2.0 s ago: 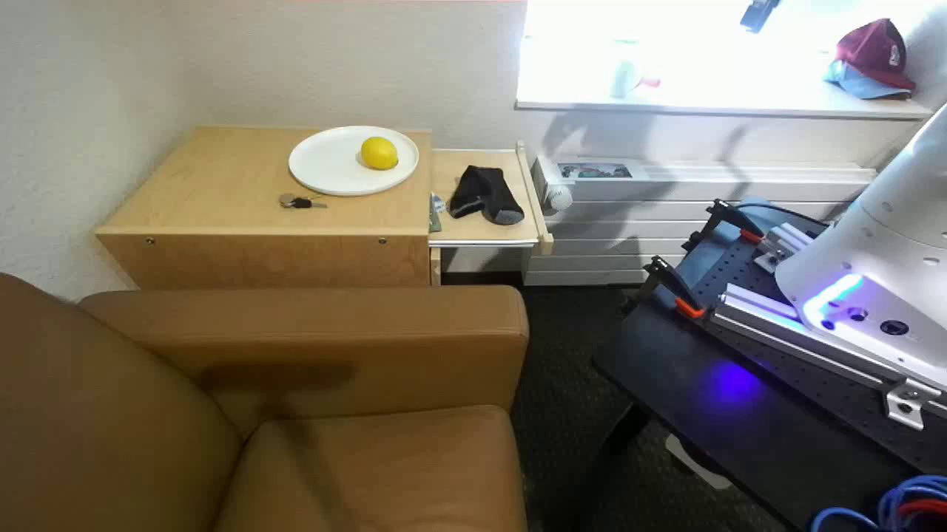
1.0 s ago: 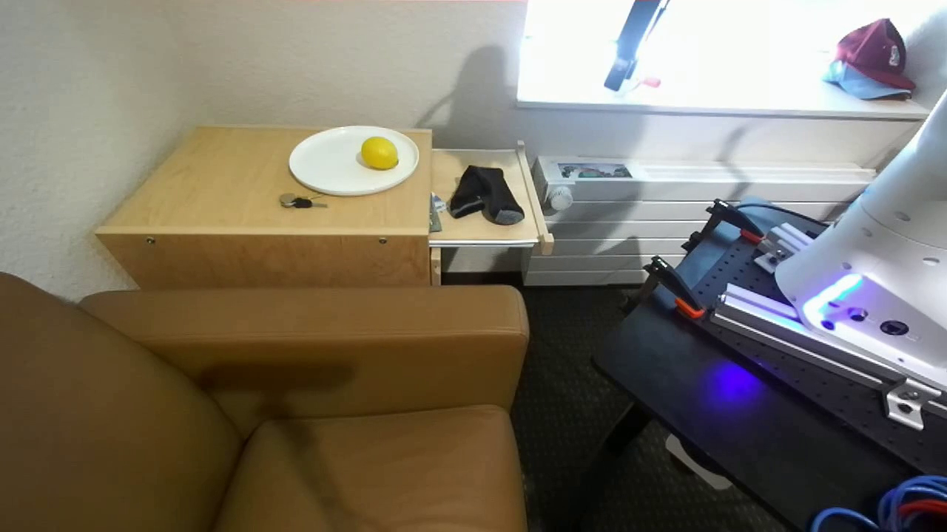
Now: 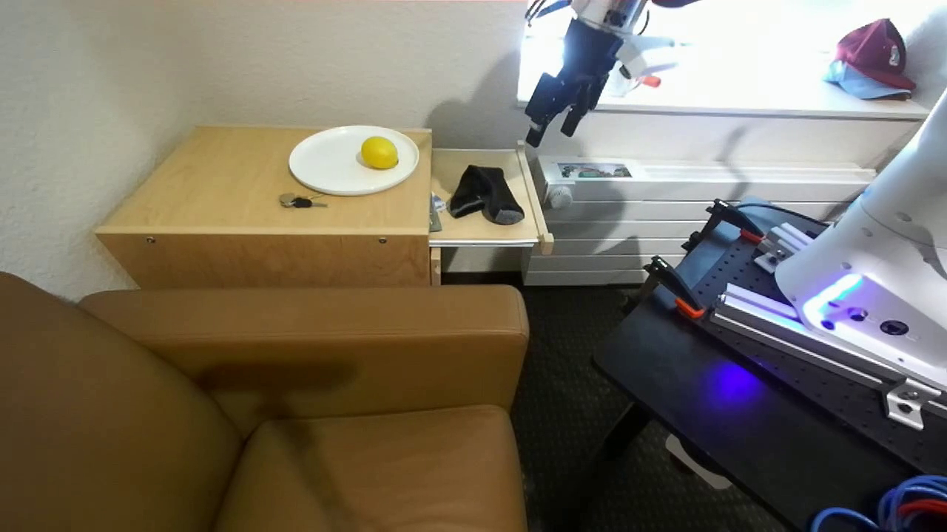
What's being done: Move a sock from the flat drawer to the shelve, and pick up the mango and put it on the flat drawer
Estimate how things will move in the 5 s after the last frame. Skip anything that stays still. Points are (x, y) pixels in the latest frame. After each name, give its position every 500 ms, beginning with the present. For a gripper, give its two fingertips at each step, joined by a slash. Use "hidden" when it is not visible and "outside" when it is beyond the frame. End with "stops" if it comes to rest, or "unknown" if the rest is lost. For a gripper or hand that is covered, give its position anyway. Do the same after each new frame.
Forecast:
black sock: (485, 195) (485, 195) (485, 195) (485, 195) (485, 195) (486, 195) (489, 195) (496, 179) (527, 123) (558, 66) (574, 33)
gripper: (564, 132)/(534, 142) (550, 141)/(517, 151) (537, 161)/(501, 171) (507, 163)/(468, 167) (509, 171)/(471, 175) (510, 183)/(473, 188) (500, 190)/(478, 192) (491, 186)/(486, 186) (505, 133)/(501, 132) (552, 71)/(548, 70) outside

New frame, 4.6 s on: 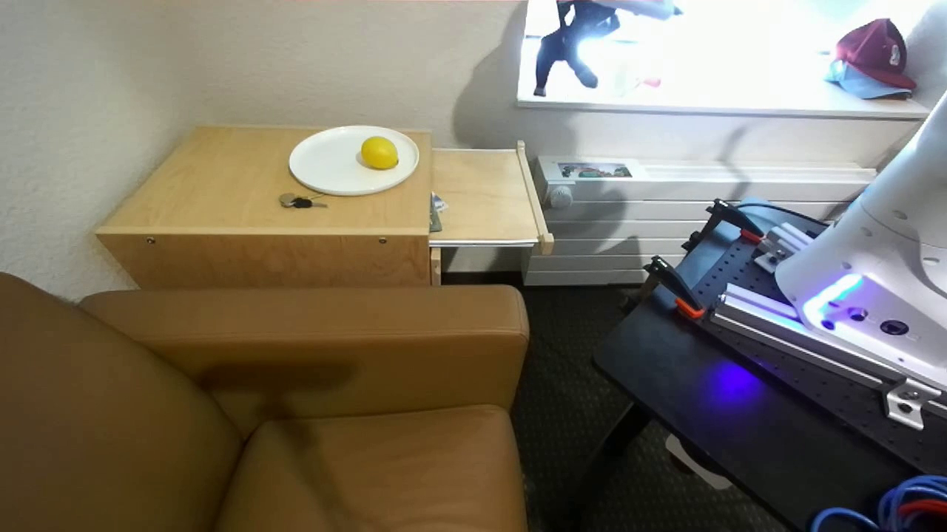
black sock: (564, 55) (577, 28) (590, 1) (564, 9) (561, 13) (568, 32) (560, 46) (556, 55) (559, 67) stops
gripper: (565, 55)/(561, 54) outside outside outside (578, 1)/outside (579, 32)/(576, 29) (563, 49)/(561, 47) (567, 51)/(562, 40) (568, 49)/(557, 27) (601, 7)/outside outside

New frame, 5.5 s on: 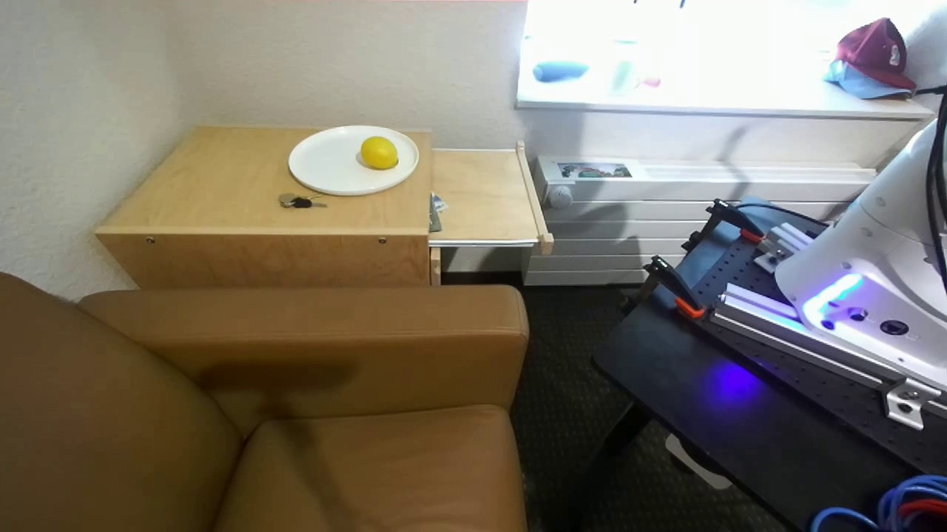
gripper: (679, 6)/(637, 2) (660, 35)/(617, 36) (656, 57)/(612, 67) (619, 50)/(576, 62) (597, 63)/(556, 75) (516, 73)/(479, 88) (497, 69)/(460, 83) (444, 95)/(416, 118) (423, 101)/(394, 124) (419, 128)/(391, 152) (397, 129)/(364, 149)

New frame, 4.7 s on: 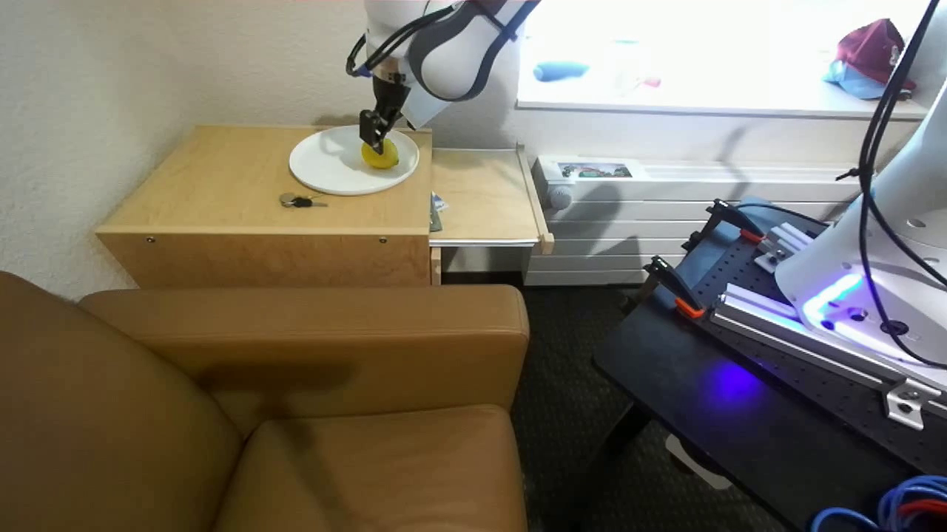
yellow mango: (379, 152) (379, 152) (379, 152) (379, 152) (380, 145) (429, 105) (481, 137) (509, 170) (492, 188) (482, 190) (476, 191)
gripper: (409, 128)/(379, 152) (396, 130)/(363, 150) (398, 145)/(367, 165) (388, 150)/(364, 164) (390, 145)/(365, 158) (436, 106)/(412, 121) (514, 131)/(491, 144) (517, 175)/(493, 183) (497, 190)/(472, 196) (504, 178)/(471, 190) (499, 116)/(465, 128)

